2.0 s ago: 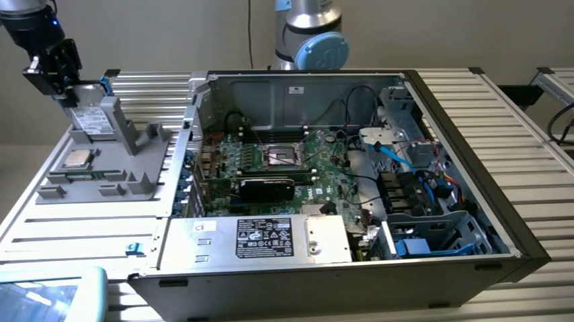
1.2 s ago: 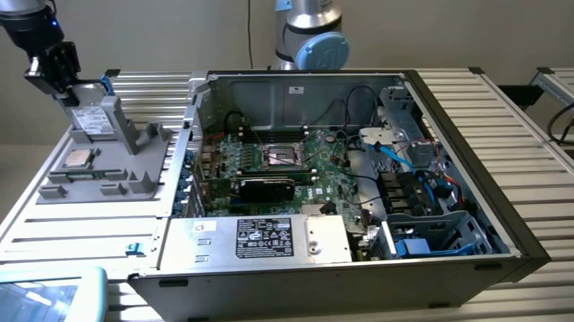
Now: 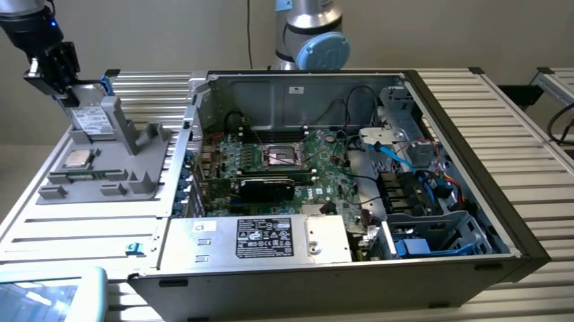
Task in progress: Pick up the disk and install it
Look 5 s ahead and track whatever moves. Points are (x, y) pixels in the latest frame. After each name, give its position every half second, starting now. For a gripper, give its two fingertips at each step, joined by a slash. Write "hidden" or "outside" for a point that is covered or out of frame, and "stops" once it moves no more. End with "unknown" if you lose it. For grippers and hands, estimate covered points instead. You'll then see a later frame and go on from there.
hard disk in blue caddy: (91, 112) (90, 110) (88, 106) (83, 98) (78, 88) (72, 78) (67, 67) (62, 57) (60, 45) (61, 34) (63, 24)
gripper: (80, 99)/(75, 107) (79, 97)/(73, 105) (77, 94)/(71, 102) (71, 85)/(66, 92) (65, 74)/(59, 82) (59, 64)/(53, 72) (53, 53)/(46, 60) (48, 41)/(40, 48) (46, 28)/(38, 35) (47, 16)/(39, 23) (49, 5)/(41, 12)

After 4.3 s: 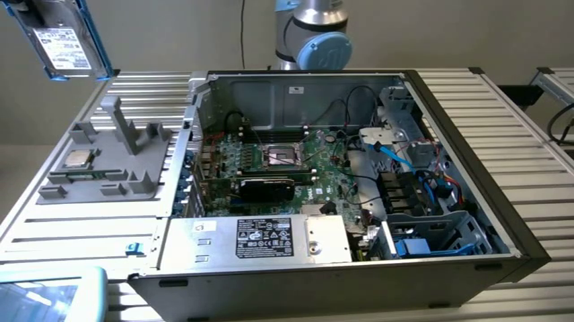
hard disk in blue caddy: (60, 38) (62, 28) (64, 21) (65, 17) (66, 13) (73, 13) (80, 13) (90, 13) (101, 14) (113, 15) (128, 16)
gripper: (46, 21)/(38, 28) (49, 9)/(41, 16) outside/(39, 7) outside/(36, 0) outside outside outside outside outside outside outside

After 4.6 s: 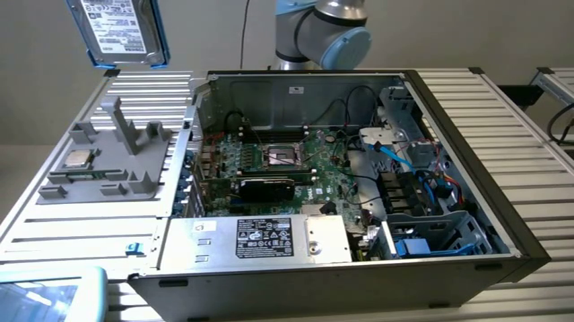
hard disk in blue caddy: (116, 15) (131, 16) (146, 17) (162, 18) (177, 19) (194, 21) (211, 23) (228, 24) (245, 26) (257, 30) (269, 33)
gripper: outside outside outside outside outside/(152, 1) outside/(169, 2) outside/(187, 4) outside/(206, 5) outside/(225, 6) outside/(241, 8) (249, 5)/(249, 14)

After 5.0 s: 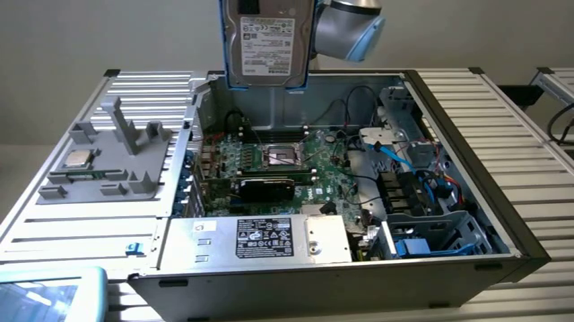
hard disk in blue caddy: (269, 33) (284, 38) (298, 42) (313, 47) (327, 51) (343, 55) (359, 60) (373, 64) (383, 69) (394, 74) (409, 79)
gripper: (249, 5)/(249, 14) (258, 10)/(258, 20) (272, 14)/(273, 25) (288, 18)/(290, 29) (306, 22)/(309, 33) (323, 26)/(328, 37) (337, 29)/(343, 42) (347, 33)/(354, 46) (354, 37)/(362, 50) (364, 42)/(372, 56) (379, 46)/(389, 60)

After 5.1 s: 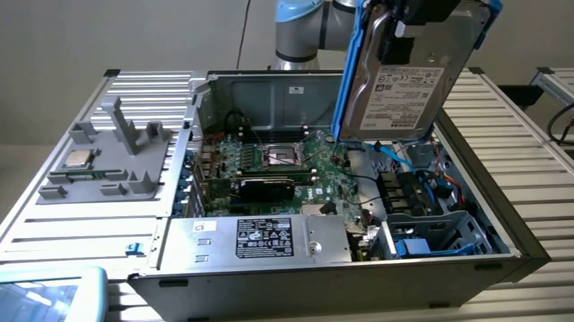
hard disk in blue caddy: (412, 80) (430, 86) (449, 92) (468, 98) (486, 105) (494, 110) (503, 116) (511, 122) (519, 128) (517, 132) (514, 136)
gripper: (383, 47)/(393, 61) (401, 51)/(413, 67) (419, 58)/(432, 75) (440, 65)/(455, 83) (464, 71)/(482, 90) (489, 78)/(510, 98) (505, 89)/(529, 111) (507, 94)/(530, 116) (506, 96)/(529, 118) (502, 101)/(524, 123) (500, 103)/(522, 125)

